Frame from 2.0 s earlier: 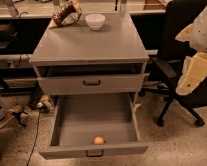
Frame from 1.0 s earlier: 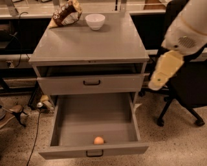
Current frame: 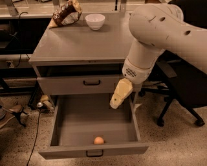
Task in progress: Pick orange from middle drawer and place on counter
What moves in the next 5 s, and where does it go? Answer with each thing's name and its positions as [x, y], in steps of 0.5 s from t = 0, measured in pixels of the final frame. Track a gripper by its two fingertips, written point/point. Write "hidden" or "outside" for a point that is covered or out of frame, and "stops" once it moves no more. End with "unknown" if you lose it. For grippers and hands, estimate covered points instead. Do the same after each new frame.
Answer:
orange: [99, 141] [99, 141] [99, 141] [99, 141] [99, 141] [99, 141] [99, 141] [101, 140] [102, 140] stops
robot gripper with yellow fingers: [113, 107]/[129, 77] [108, 111]/[127, 82] [93, 124]/[123, 99] [88, 126]/[119, 104] [83, 129]/[116, 109] [79, 127]/[112, 111] [73, 128]/[104, 114] [76, 127]/[107, 117] [80, 127]/[110, 119] [83, 127]/[113, 122] [87, 128]/[117, 124]

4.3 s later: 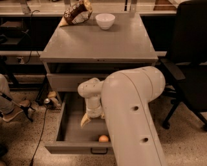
orange: [103, 139] [103, 139] [103, 139] [103, 139] [103, 139] [103, 139] [103, 139] [102, 139] [103, 139] [103, 132] [103, 126]
robot gripper with yellow fingers: [82, 126]/[112, 121] [86, 127]/[116, 123] [90, 128]/[120, 126] [92, 130]/[123, 129] [91, 135]/[121, 132] [88, 137]/[118, 134] [87, 138]/[115, 135] [94, 139]/[110, 138] [97, 139]/[109, 138] [97, 132]/[108, 131] [97, 125]/[108, 124]

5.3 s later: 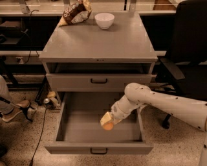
orange: [108, 125] [112, 116] [119, 103] [125, 92] [132, 84] [140, 70] [142, 53] [138, 38] [126, 34] [116, 35] [113, 38]
robot gripper with yellow fingers: [102, 124]/[111, 122] [106, 116]/[113, 113] [113, 102]/[119, 99] [119, 91]/[124, 88] [126, 83]/[131, 79] [135, 68]/[139, 64] [136, 51]/[140, 48] [132, 37]/[136, 34] [119, 34]/[124, 30] [110, 35]/[115, 31] [107, 38]/[113, 34]

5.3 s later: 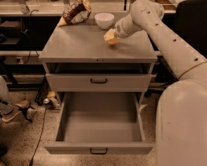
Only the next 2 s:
orange: [112, 40] [112, 41] [111, 42] [115, 44] [120, 46]
robot gripper with yellow fingers: [105, 40]/[113, 36] [105, 40]/[114, 36] [101, 41]/[118, 33] [108, 40]/[124, 32] [115, 39]/[130, 31]

